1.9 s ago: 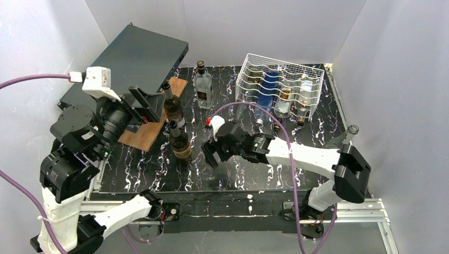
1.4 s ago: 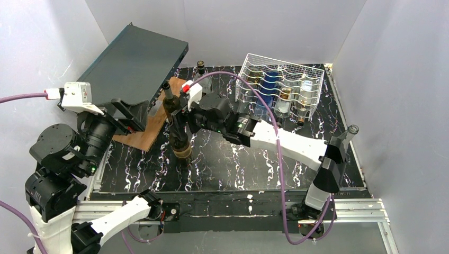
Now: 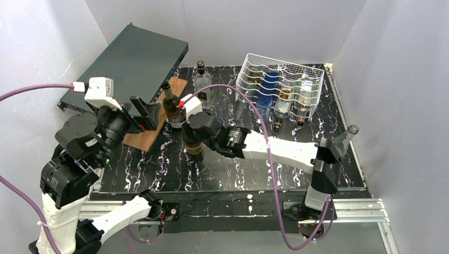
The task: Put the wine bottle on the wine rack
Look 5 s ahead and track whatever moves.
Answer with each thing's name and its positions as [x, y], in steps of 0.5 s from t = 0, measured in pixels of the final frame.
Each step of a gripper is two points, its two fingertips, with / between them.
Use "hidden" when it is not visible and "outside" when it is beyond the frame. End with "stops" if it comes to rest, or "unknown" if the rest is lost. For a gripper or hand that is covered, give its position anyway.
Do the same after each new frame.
dark wine bottle with brown label: [192, 140] [229, 132] [243, 130] [241, 133] [241, 133] [241, 133] [241, 133] [241, 133] [240, 130] [232, 124] [218, 121]
robot's left gripper: [133, 100]/[160, 101] [153, 103]/[178, 106] [189, 116]/[210, 119] [199, 116]/[219, 118] [210, 97]/[230, 101] [228, 108]/[245, 103] [235, 111]/[256, 115] [236, 114]/[250, 122] [243, 117]/[247, 119] [229, 110]/[233, 113] [215, 113]/[221, 115]
robot's right gripper: [185, 126]/[192, 122] [242, 107]/[250, 104] [240, 113]/[247, 110] [232, 117]/[250, 109] [246, 103]/[269, 95] [300, 93]/[328, 95] [287, 100]/[313, 100] [290, 100]/[316, 100] [286, 100]/[312, 100] [266, 113]/[290, 112] [254, 115]/[272, 120]

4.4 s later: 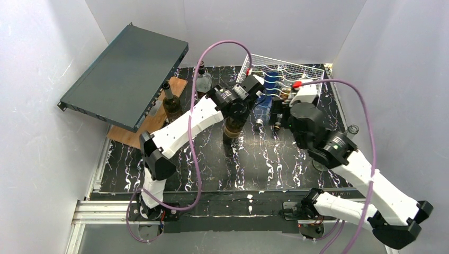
dark wine bottle with brown label: [234, 124] [219, 121] [221, 125] [221, 134] [219, 140] [223, 141] [229, 142] stops
robot's left gripper: [237, 113]/[242, 115] [214, 111]/[220, 113] [217, 112]/[223, 114] [220, 118]/[225, 120] [213, 129]/[218, 131] [215, 137]/[220, 139] [217, 147]/[222, 149] [218, 149]/[223, 150] [218, 148]/[223, 150] [212, 147]/[226, 152] [210, 144]/[227, 150]
robot's right gripper: [271, 108]/[296, 107] [258, 114]/[279, 116] [243, 120]/[253, 134] [237, 122]/[241, 140] [232, 126]/[237, 145] [232, 132]/[239, 149] [232, 131]/[238, 148] [226, 131]/[232, 148] [227, 131]/[231, 147] stops

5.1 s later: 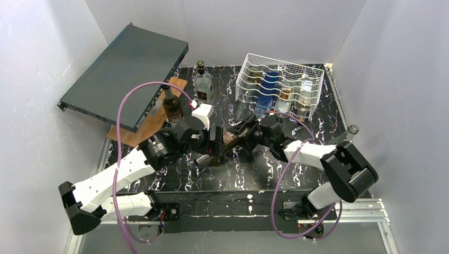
dark wine bottle with brown label: [226, 143] [226, 126] [230, 113] [247, 103] [270, 94] [291, 91] [302, 92] [311, 93] [311, 93] [308, 91] [303, 91]
robot's left gripper: [208, 139]/[225, 146] [204, 135]/[222, 142] [202, 133]/[221, 141] [207, 126]/[228, 134] [206, 123]/[226, 132] [207, 95]/[228, 108] [207, 105]/[227, 119] stops
robot's right gripper: [229, 129]/[236, 141] [227, 111]/[234, 124] [231, 99]/[238, 111] [240, 89]/[247, 101] [281, 77]/[288, 91] [293, 77]/[302, 90] [306, 80]/[318, 92] [313, 81]/[327, 92] [309, 79]/[325, 89] [305, 76]/[323, 83] [300, 74]/[318, 79]

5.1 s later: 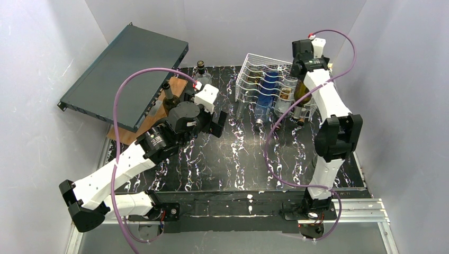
robot's left gripper: [205, 105]/[225, 118] [205, 105]/[226, 118] [206, 105]/[226, 118] [207, 106]/[228, 119] [208, 106]/[228, 120] [209, 107]/[229, 121] [209, 107]/[229, 121] [209, 108]/[229, 121] [210, 108]/[230, 122] stops
robot's right gripper: [301, 74]/[318, 79] [301, 76]/[318, 80] [299, 78]/[316, 81] [307, 78]/[324, 80] [306, 80]/[323, 81] [305, 85]/[322, 85] [302, 84]/[321, 84] [300, 79]/[320, 79] [297, 72]/[319, 73] [295, 79]/[320, 83] [331, 100]/[359, 109]

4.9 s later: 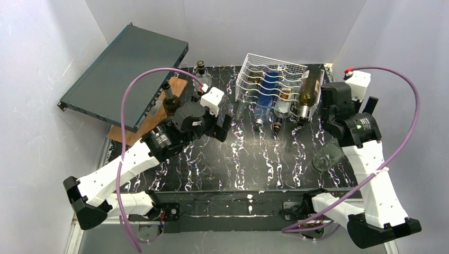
clear empty glass wine bottle: [333, 151] [333, 151] [332, 150] [327, 146] [303, 143] [279, 157] [266, 156] [261, 157] [259, 162] [256, 166] [255, 169]
robot's left gripper: [212, 111]/[231, 124] [211, 110]/[230, 124] [211, 110]/[231, 124] [211, 111]/[231, 125] [205, 108]/[226, 120] [191, 104]/[214, 114] [190, 103]/[213, 112] [190, 103]/[213, 112] [188, 102]/[211, 111] [201, 108]/[223, 119] [212, 118]/[231, 128]
robot's right gripper: [334, 108]/[361, 117] [344, 119]/[367, 132] [347, 126]/[358, 132] [325, 117]/[335, 118] [277, 116]/[285, 112] [239, 137]/[245, 131] [226, 142]/[230, 136] [219, 140]/[232, 129] [235, 141]/[255, 134] [243, 165]/[260, 161] [251, 175]/[263, 172]

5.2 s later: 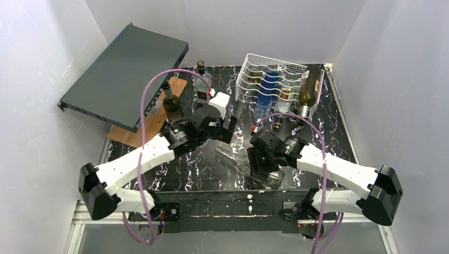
clear empty glass wine bottle: [255, 169] [253, 167] [252, 165] [252, 163] [257, 155] [257, 155] [258, 155] [258, 155] [258, 146] [275, 118] [284, 102]
robot's left gripper: [214, 120]/[233, 130] [229, 141]/[245, 150] [224, 152]/[240, 159] [223, 155]/[240, 161] [218, 148]/[235, 155] [219, 122]/[238, 132] [217, 127]/[235, 137] [207, 123]/[226, 134] [193, 118]/[214, 128] stops
robot's right gripper: [251, 174]/[264, 172] [256, 172]/[270, 171] [254, 168]/[272, 168] [246, 153]/[264, 161] [246, 154]/[264, 160] [248, 154]/[267, 154] [248, 154]/[266, 154] [247, 154]/[266, 154] [249, 154]/[268, 155] [248, 133]/[267, 135] [268, 101]/[287, 105]

